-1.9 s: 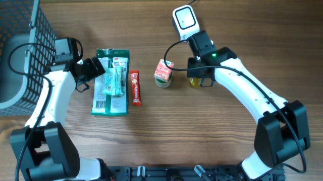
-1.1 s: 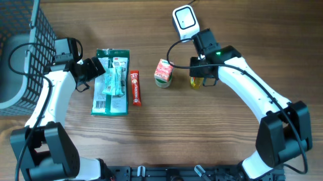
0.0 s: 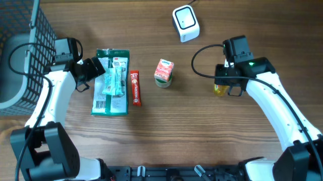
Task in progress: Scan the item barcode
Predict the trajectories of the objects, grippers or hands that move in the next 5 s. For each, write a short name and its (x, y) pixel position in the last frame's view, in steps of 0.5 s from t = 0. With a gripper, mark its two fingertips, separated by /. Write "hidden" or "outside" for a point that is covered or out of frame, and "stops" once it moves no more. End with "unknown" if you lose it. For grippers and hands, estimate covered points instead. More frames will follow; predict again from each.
small pink tissue pack: (164, 70) (164, 70) (164, 70) (164, 70) (164, 70) (164, 70) (164, 70) (164, 70) (167, 70) (178, 72) hidden
robot's right gripper: (219, 76)/(229, 77) (216, 77)/(232, 78) (218, 56)/(242, 57) (176, 53)/(190, 55) (170, 65)/(179, 68) (162, 68)/(171, 71) (164, 71)/(173, 74) (165, 70)/(173, 72) (169, 72)/(169, 72) (183, 69)/(183, 69) (192, 83)/(192, 83)

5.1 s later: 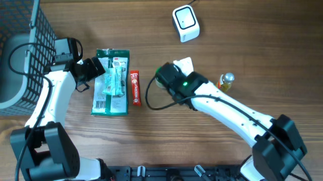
robot's right gripper: (195, 84)/(195, 84) (200, 92)/(201, 91) (202, 90)/(202, 90) (197, 94)/(200, 92) (193, 94)/(197, 91) (191, 88)/(203, 83) (189, 89)/(202, 86) (163, 65)/(186, 59) (151, 74)/(172, 65) (149, 78)/(170, 73) (150, 88)/(173, 85)

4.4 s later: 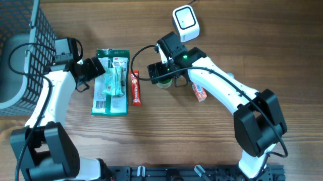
small jar with green lid: (164, 77) (162, 78) (161, 79) (158, 82) (155, 86) hidden (154, 88) (161, 91) (167, 95) stops
robot's right gripper: (150, 76)/(171, 70) (147, 90)/(170, 87) (147, 75)/(169, 67) (143, 82)/(160, 76) (139, 86)/(157, 77) (146, 92)/(161, 83) (140, 84)/(155, 76) (151, 87)/(165, 81) (156, 96)/(179, 86) (157, 96)/(177, 87) (159, 99)/(176, 92)

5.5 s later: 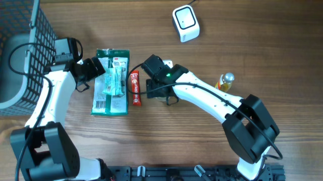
robot's right gripper: (152, 90)/(174, 88) (150, 89)/(173, 85) (161, 83)/(185, 80) (159, 77)/(182, 75) (185, 77)/(207, 77) (218, 69)/(240, 75) (219, 71)/(242, 73) (217, 74)/(239, 75) (215, 76)/(236, 77) (215, 80)/(234, 80) (215, 80)/(234, 79)

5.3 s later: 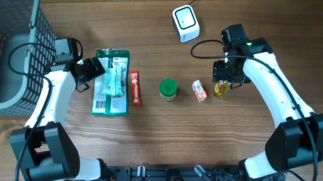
yellow bottle with silver cap: (224, 85) (224, 85) (224, 85) (207, 69) (199, 69) (200, 54) (204, 29) (188, 8) (189, 9) (197, 10) (205, 11)
robot's right gripper: (217, 78)/(236, 79) (216, 83)/(233, 83) (219, 82)/(229, 82) (211, 65)/(218, 67) (203, 64)/(206, 66) (212, 63)/(220, 65) (200, 20)/(213, 19) (177, 7)/(185, 1) (178, 7)/(184, 2) (177, 12)/(183, 6) (180, 3)/outside

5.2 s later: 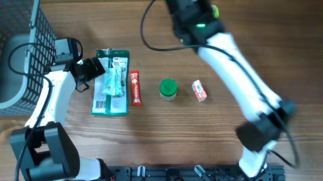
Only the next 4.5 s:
yellow bottle with silver cap: (208, 11) (232, 39) (255, 67) (268, 80) (265, 88) (264, 90) hidden hidden (264, 90) (264, 90)
small jar with green lid: (168, 89) (168, 89) (168, 89) (168, 89) (168, 89) (168, 89) (168, 89) (165, 91) (162, 93) (162, 93)
robot's right gripper: (196, 4)/outside (272, 48)/(284, 53) (264, 66)/(274, 70) (277, 61)/(289, 66) (262, 74)/(281, 82) (270, 57)/(298, 66) (212, 65)/(228, 63) (161, 81)/(177, 80) (148, 81)/(165, 80) (172, 77)/(172, 77)

